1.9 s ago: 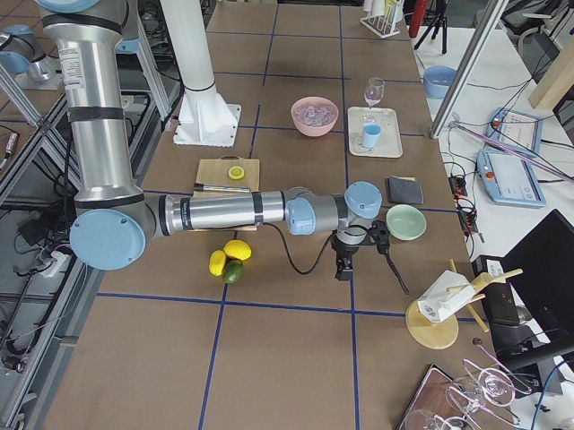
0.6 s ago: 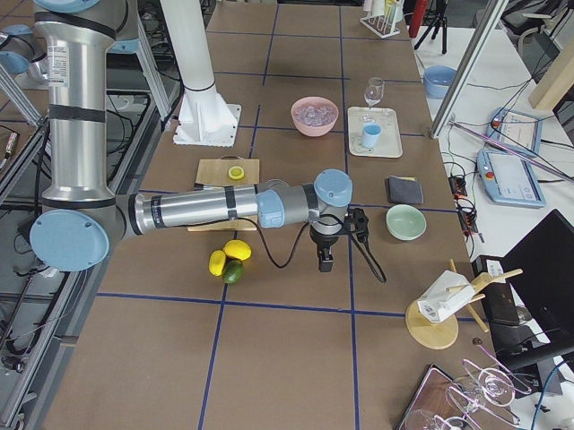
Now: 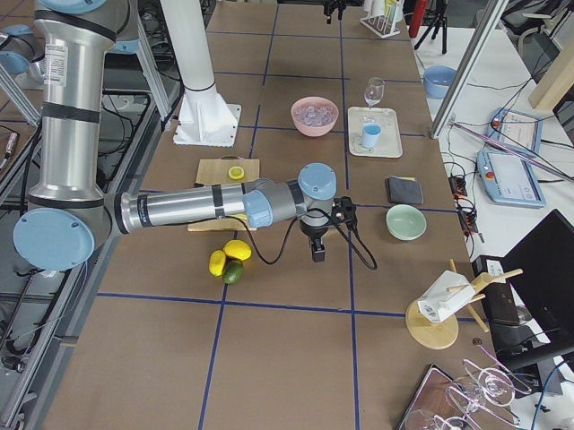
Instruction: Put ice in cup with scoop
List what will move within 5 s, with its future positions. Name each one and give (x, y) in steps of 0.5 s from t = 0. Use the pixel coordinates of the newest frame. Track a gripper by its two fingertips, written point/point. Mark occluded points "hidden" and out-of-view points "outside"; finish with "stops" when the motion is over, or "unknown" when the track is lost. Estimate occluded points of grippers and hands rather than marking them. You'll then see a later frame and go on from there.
robot's left gripper: (338, 24)/(327, 27) (328, 54)/(311, 54) (318, 84)/(300, 83) (315, 95)/(296, 94) (314, 98)/(296, 98) stops
robot's right gripper: (309, 229)/(316, 256) (307, 217)/(313, 243) (307, 211)/(313, 238) (306, 203)/(310, 229) (303, 194)/(305, 219) (297, 189)/(297, 210) (289, 192)/(291, 213) (286, 196)/(288, 216) (284, 202)/(286, 222) (283, 207)/(285, 225) (284, 208)/(286, 226)

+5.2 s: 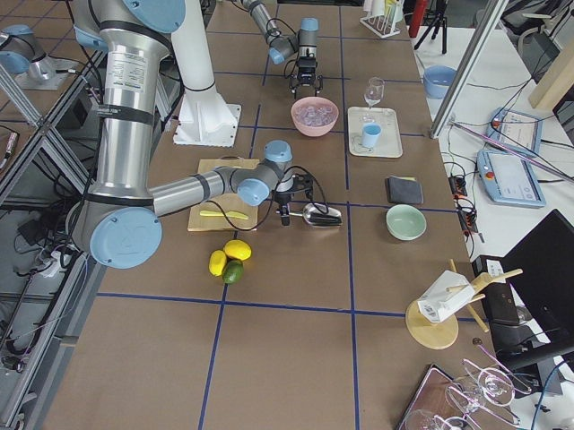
metal ice scoop: (316, 215) (314, 192) (312, 170) (310, 147) (307, 126) (305, 113) (302, 112) (301, 113) (303, 111) (305, 110) (307, 107)
robot's right gripper: (284, 209)/(286, 225) (286, 209)/(286, 213) (285, 182)/(286, 187) (281, 154)/(283, 159) (281, 134)/(284, 138) (284, 121)/(288, 125) (283, 119)/(287, 122) (285, 116)/(289, 118) (289, 109)/(294, 111) (291, 107)/(296, 108) (295, 103)/(300, 104)

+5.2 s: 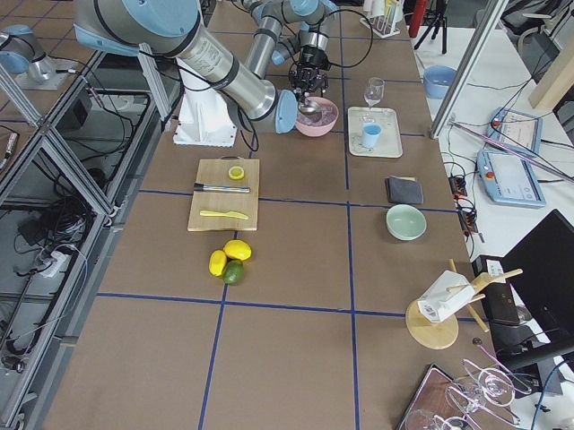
metal ice scoop: (308, 107) (306, 110) (304, 113) (305, 114) (306, 116) (307, 117) (307, 119) (308, 120) (309, 118) stops
robot's right gripper: (296, 102)/(301, 103) (297, 104)/(301, 106) (293, 105)/(298, 107) (292, 108)/(297, 110) (294, 115)/(299, 116) (294, 122)/(299, 123) (291, 128)/(295, 130) stops

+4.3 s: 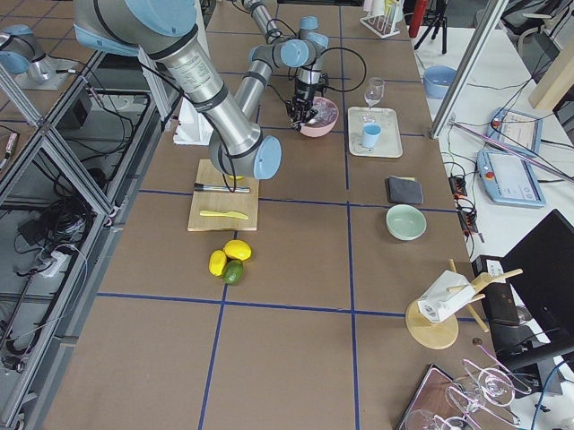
metal ice scoop: (310, 116) (311, 116) (312, 115) (312, 113) (312, 110) (320, 107) (337, 113) (350, 119) (359, 124) stops
robot's right gripper: (293, 130)/(298, 132) (292, 132)/(296, 134) (291, 132)/(295, 134) (289, 130)/(293, 133) (287, 126)/(291, 129) (296, 121)/(300, 124) (317, 127)/(320, 131) (332, 130)/(335, 134) (331, 130)/(334, 133) (332, 127)/(336, 130) (333, 126)/(337, 128)

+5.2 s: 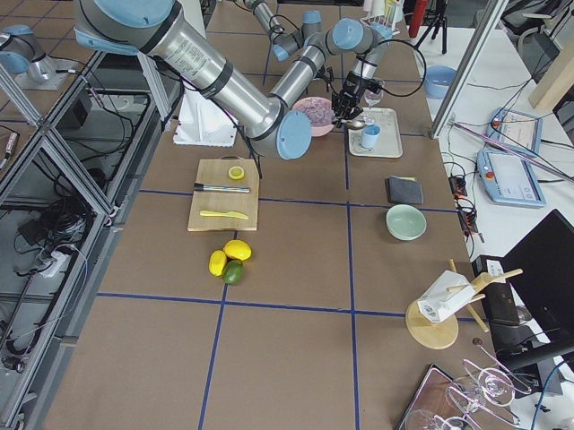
metal ice scoop: (354, 124) (354, 129) (354, 134) (341, 149) (327, 164) (310, 187) (303, 202) (302, 204) stops
robot's left gripper: (328, 93)/(309, 95) (328, 93)/(309, 95) (328, 92)/(310, 94) (330, 90)/(311, 93) (332, 88)/(313, 91) (332, 85)/(313, 87) (329, 83)/(311, 83) (329, 83)/(310, 83) (329, 83)/(310, 83) (329, 83)/(311, 83) (332, 77)/(314, 78)
robot's right gripper: (333, 125)/(337, 128) (333, 125)/(337, 128) (327, 135)/(330, 138) (307, 145)/(307, 149) (297, 164)/(296, 168) (278, 187)/(277, 191) (272, 199)/(271, 203) (270, 207)/(269, 211) (269, 207)/(268, 211) (272, 199)/(269, 214) (286, 190)/(282, 210)

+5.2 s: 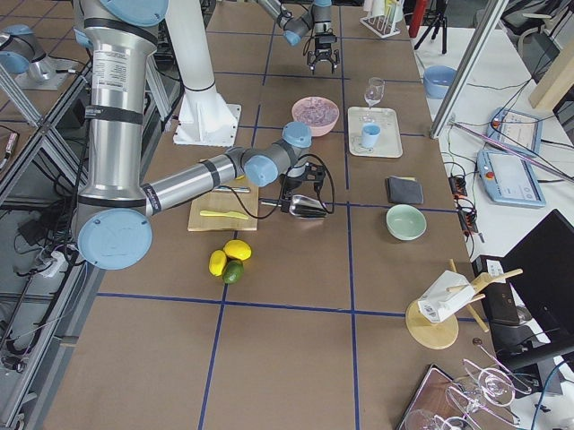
robot's left gripper: (333, 71)/(316, 73) (334, 48)/(320, 52) (334, 17)/(325, 25) (330, 0)/(325, 9) (324, 0)/(322, 7) outside stops
robot's right gripper: (292, 193)/(288, 214) (307, 216)/(307, 239) (311, 230)/(312, 254) (316, 241)/(317, 268) (318, 245)/(320, 273) (325, 248)/(328, 275) (328, 249)/(332, 276) (328, 252)/(331, 280) stops

